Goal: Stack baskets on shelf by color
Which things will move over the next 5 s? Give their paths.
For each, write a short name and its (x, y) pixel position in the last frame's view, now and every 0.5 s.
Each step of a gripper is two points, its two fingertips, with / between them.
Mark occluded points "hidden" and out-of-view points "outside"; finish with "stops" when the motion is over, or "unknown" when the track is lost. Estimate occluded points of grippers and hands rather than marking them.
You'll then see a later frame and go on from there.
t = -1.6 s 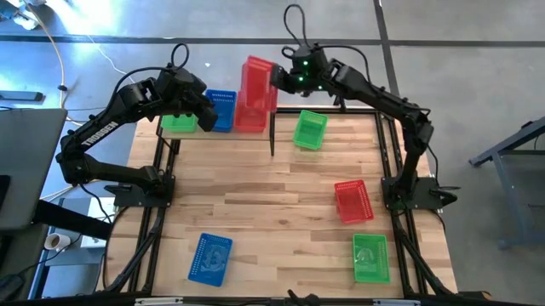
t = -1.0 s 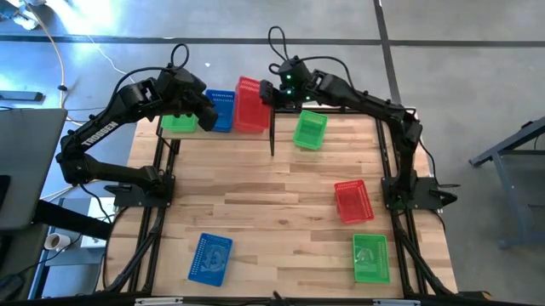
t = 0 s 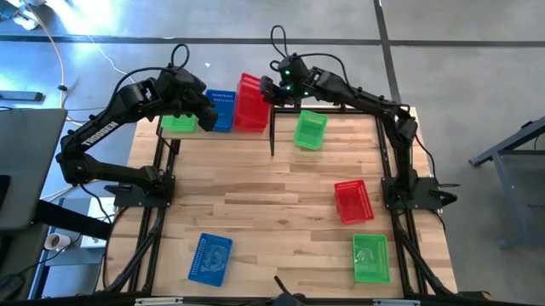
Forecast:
robot's left gripper: (212, 103)/(214, 105) (212, 104)/(214, 106) (212, 104)/(214, 106) (212, 104)/(214, 106) (212, 104)/(214, 106) (213, 105)/(214, 107) (212, 111)/(216, 115) (211, 120)/(216, 125) (207, 143)/(211, 148) (199, 171)/(204, 176) (193, 204)/(199, 208)
robot's right gripper: (264, 101)/(264, 101) (267, 104)/(267, 104) (267, 102)/(268, 102) (263, 97)/(267, 99) (267, 98)/(270, 100) (282, 108)/(286, 108) (290, 132)/(294, 130) (309, 142)/(314, 139) (322, 133)/(327, 130) (334, 124)/(338, 121) (334, 125)/(338, 121)

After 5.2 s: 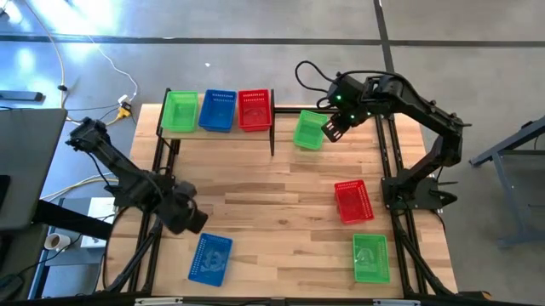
blue plastic basket: (210, 259) (210, 259) (210, 259) (210, 259) (217, 257) (229, 220) (233, 179) (225, 134) (218, 99) (214, 87) (214, 91)
robot's left gripper: (191, 216)/(197, 220) (190, 237)/(197, 240) (194, 247)/(201, 250) (197, 250)/(201, 251) (206, 247)/(206, 247) (219, 215)/(219, 215) (220, 171)/(220, 171) (211, 125)/(211, 125) (202, 94)/(202, 94) (201, 80)/(201, 80) (199, 86)/(199, 86)

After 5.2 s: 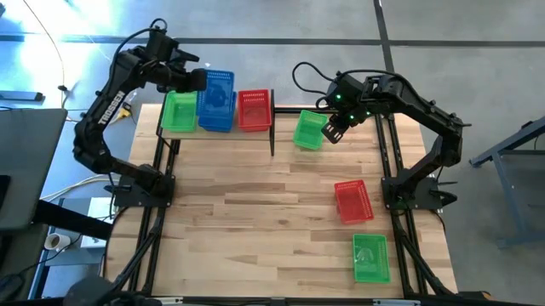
blue plastic basket: (215, 94) (216, 99) (216, 103) (216, 105) (217, 108) stops
robot's left gripper: (201, 88)/(201, 88) (198, 94)/(198, 94) (202, 96)/(202, 96) (205, 97)/(205, 97) (203, 97)/(206, 97) (203, 96)/(207, 96) (204, 93)/(207, 94) (211, 107)/(214, 109) (213, 116)/(215, 119) (219, 121)/(221, 124) (223, 124)/(225, 127)
robot's right gripper: (331, 125)/(335, 121) (330, 124)/(333, 120) (330, 124)/(334, 121) (330, 125)/(333, 121) (330, 125)/(333, 121) (329, 125)/(333, 122) (329, 132)/(333, 130) (330, 162)/(335, 160) (334, 180)/(340, 178) (346, 182)/(352, 180) (348, 172)/(353, 172)

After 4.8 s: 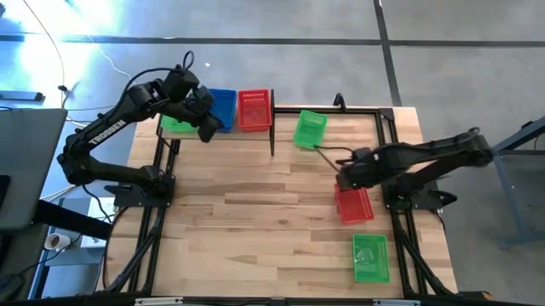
green plastic basket: (310, 130) (310, 130) (310, 130) (310, 130) (310, 130) (310, 130) (311, 129) (310, 128) (307, 131) (300, 134) (289, 134)
robot's right gripper: (353, 182)/(359, 181) (339, 151)/(343, 152) (326, 124)/(332, 125) (321, 128)/(327, 130) (318, 134)/(324, 136) (319, 138)/(321, 139) (320, 137)/(320, 137) (318, 134)/(318, 134) (318, 136)/(318, 136) (313, 133)/(313, 133) (302, 131)/(302, 131)

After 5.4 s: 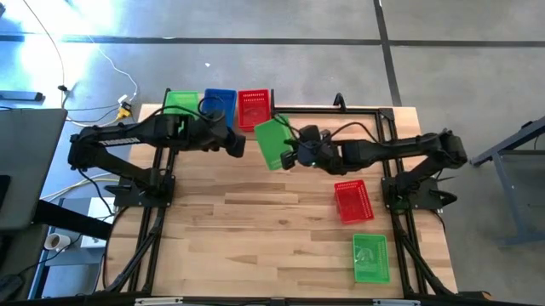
green plastic basket: (276, 142) (270, 149) (268, 149) (268, 149) (267, 151) (265, 153) (255, 154) (236, 142) (215, 108) (184, 79) (177, 71)
robot's left gripper: (233, 137)/(241, 139) (239, 146)/(247, 149) (247, 149)/(255, 152) (250, 149)/(258, 152) (254, 148)/(254, 149) (253, 148)/(253, 148) (244, 149)/(244, 149) (224, 136)/(224, 136) (202, 105)/(202, 105) (167, 73)/(167, 73) (162, 65)/(162, 65)
robot's right gripper: (290, 139)/(290, 139) (285, 146)/(285, 146) (282, 145)/(282, 145) (281, 145)/(281, 145) (281, 146)/(281, 146) (277, 151)/(279, 150) (276, 151)/(283, 146) (282, 142)/(289, 137) (286, 129)/(294, 125) (293, 122)/(302, 118) (296, 119)/(305, 114)

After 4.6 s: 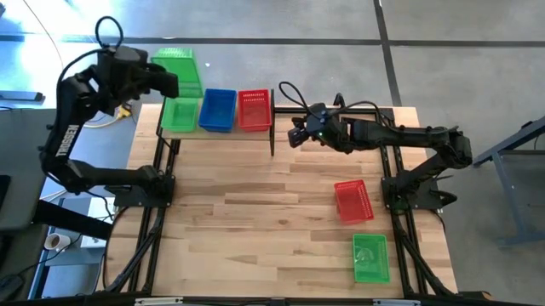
green plastic basket: (178, 73) (177, 71) (179, 73) (182, 90) (180, 98) (180, 105) (176, 106) (176, 106) (178, 107) (180, 109) (181, 112)
robot's left gripper: (163, 71)/(163, 71) (161, 67)/(161, 67) (163, 72)/(163, 72) (169, 91)/(169, 91) (165, 95)/(165, 95) (165, 106)/(165, 106) (160, 104)/(160, 104) (161, 102)/(161, 102) (164, 102)/(164, 102) stops

